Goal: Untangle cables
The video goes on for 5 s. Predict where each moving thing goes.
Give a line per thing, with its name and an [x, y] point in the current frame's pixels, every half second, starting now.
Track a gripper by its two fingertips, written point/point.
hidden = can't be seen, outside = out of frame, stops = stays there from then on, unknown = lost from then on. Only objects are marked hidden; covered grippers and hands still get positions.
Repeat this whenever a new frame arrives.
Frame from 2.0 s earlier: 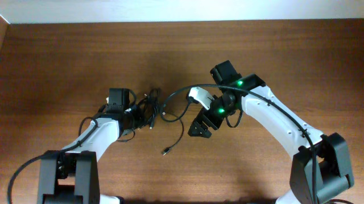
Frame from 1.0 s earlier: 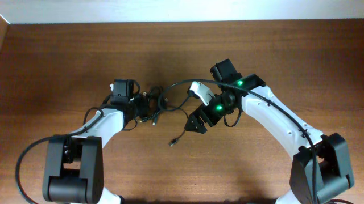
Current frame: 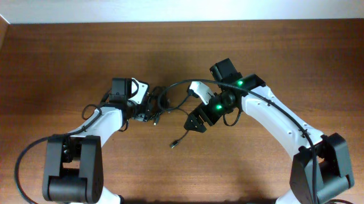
tangled black cables: [158, 108] [154, 105] [154, 104] [163, 109] [168, 115] [173, 117] [177, 118] [164, 123] [158, 123] [154, 126] [161, 123]
robot's left gripper: [133, 104]/[150, 110] [126, 106]/[137, 107] [136, 103]/[136, 103] [153, 105]/[153, 105] [163, 105]/[163, 105] [156, 110]/[156, 110] [162, 115]/[162, 115] [152, 117]/[152, 117] [113, 100]/[132, 96] [142, 113]/[149, 114] [153, 102]/[153, 102]
robot's right gripper: [185, 127]/[199, 113] [187, 132]/[201, 118] [187, 132]/[201, 119] [178, 120]/[184, 116] [177, 113]/[178, 113] [157, 109]/[157, 109] [183, 99]/[186, 98] [180, 117]/[192, 111] [183, 124]/[196, 117] [185, 129]/[198, 122] [166, 127]/[176, 120]

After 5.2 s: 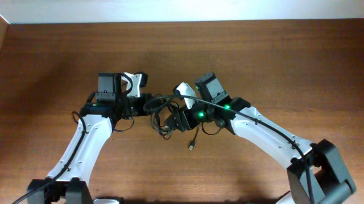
tangled black cables: [167, 120] [167, 122] [166, 118] [166, 115] [170, 127] [179, 129] [176, 121] [170, 123] [174, 122] [192, 113] [187, 119]
robot's left gripper: [161, 103]/[161, 103] [161, 102]/[161, 102] [157, 94]/[157, 94] [167, 94]/[167, 94] [152, 109]/[152, 109] [171, 102]/[171, 102] [173, 101]/[173, 101] [171, 106]/[171, 106] [156, 113]/[156, 113] [186, 104]/[186, 104] [151, 117]/[170, 106]
robot's right gripper: [166, 122]/[175, 116] [174, 127]/[174, 126] [176, 133]/[180, 126] [180, 117]/[181, 117] [160, 111]/[160, 111] [192, 110]/[201, 106] [180, 123]/[181, 122] [173, 125]/[173, 125] [171, 115]/[171, 115] [195, 101]/[195, 101] [192, 108]/[193, 108]

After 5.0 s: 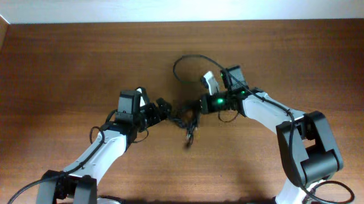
tangled black cables: [187, 119] [175, 117] [174, 123] [167, 121] [173, 126] [179, 128] [178, 126] [177, 125] [178, 126] [174, 123] [171, 121]
robot's left gripper: [151, 117]/[170, 106] [157, 108]/[157, 108] [155, 120]/[172, 115] [168, 110]/[168, 110] [173, 125]/[173, 125] [149, 115]/[149, 115] [130, 135]/[134, 130] [151, 124]/[166, 113] [175, 122]/[183, 121] [166, 110]/[170, 112] [159, 144]/[175, 123]
robot's right gripper: [192, 108]/[193, 108] [178, 116]/[178, 116] [187, 104]/[195, 103] [194, 115]/[215, 113] [187, 109]/[195, 112] [183, 117]/[183, 117] [179, 111]/[179, 111] [185, 113]/[186, 114] [186, 114]/[186, 114] [188, 118]/[202, 122] [195, 126]/[215, 128]

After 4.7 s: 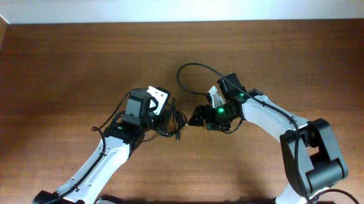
tangled black cables: [171, 121] [171, 121] [174, 117] [174, 111] [171, 111] [173, 110] [182, 107] [179, 109] [171, 110] [170, 112] [166, 111]
robot's left gripper: [158, 107]/[170, 113] [167, 147]/[170, 124] [158, 113]/[158, 113] [163, 113]/[164, 113] [175, 113]/[175, 114] [157, 109]/[157, 109] [166, 97]/[167, 97] [169, 104]/[169, 104] [156, 99]/[156, 99] [157, 101]/[157, 101] [142, 98]/[142, 98]
robot's right gripper: [189, 123]/[206, 128] [196, 128]/[216, 130] [198, 127]/[210, 127] [178, 115]/[190, 119] [174, 103]/[174, 103] [186, 102]/[186, 102] [186, 104]/[193, 107] [186, 113]/[188, 110] [184, 118]/[193, 108] [169, 125]/[169, 125] [172, 118]/[182, 109]

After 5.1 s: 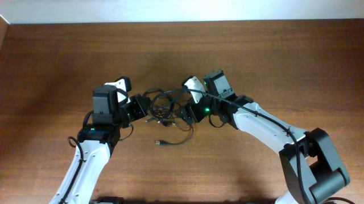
tangled black cables: [166, 111] [155, 112] [149, 111] [154, 112] [162, 114] [157, 111] [173, 111] [178, 124] [180, 126] [185, 123] [187, 119]
robot's left gripper: [148, 100]/[148, 100] [148, 102]/[149, 101] [122, 99]/[122, 99] [146, 100]/[147, 100] [149, 101]/[150, 101] [127, 112]/[127, 111] [156, 87]/[156, 86] [154, 127]/[154, 126] [156, 120]/[156, 119] [150, 126]/[156, 107] [149, 116]/[167, 107]
robot's right gripper: [175, 112]/[188, 102] [164, 125]/[164, 125] [201, 125]/[205, 123] [170, 129]/[175, 116] [168, 128]/[168, 128] [187, 131]/[187, 130] [197, 136]/[204, 125] [187, 117]/[202, 117] [172, 112]/[184, 114] [164, 107]/[164, 107] [179, 103]/[179, 103]

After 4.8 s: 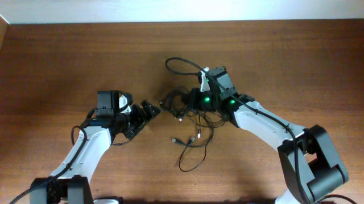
tangled black cables: [188, 118] [185, 122] [184, 124] [198, 123] [196, 121] [164, 120] [148, 119] [147, 120] [147, 118] [159, 103] [178, 104]
robot's left gripper: [144, 127]/[159, 111] [157, 113]/[161, 110] [158, 122]/[160, 119] [157, 93]/[157, 93] [113, 104]/[113, 104] [129, 102]/[132, 96] [116, 116]/[142, 106] [124, 104]/[150, 98] [125, 119]/[138, 109] [152, 87]/[152, 87] [175, 104]/[175, 104]
robot's right gripper: [183, 99]/[183, 99] [178, 108]/[178, 108] [179, 109]/[179, 109] [218, 118]/[218, 118] [225, 115]/[225, 115] [224, 119]/[230, 122] [213, 121]/[232, 125] [212, 121]/[233, 126] [212, 120]/[234, 124] [210, 118]/[231, 122] [203, 129]/[221, 135]

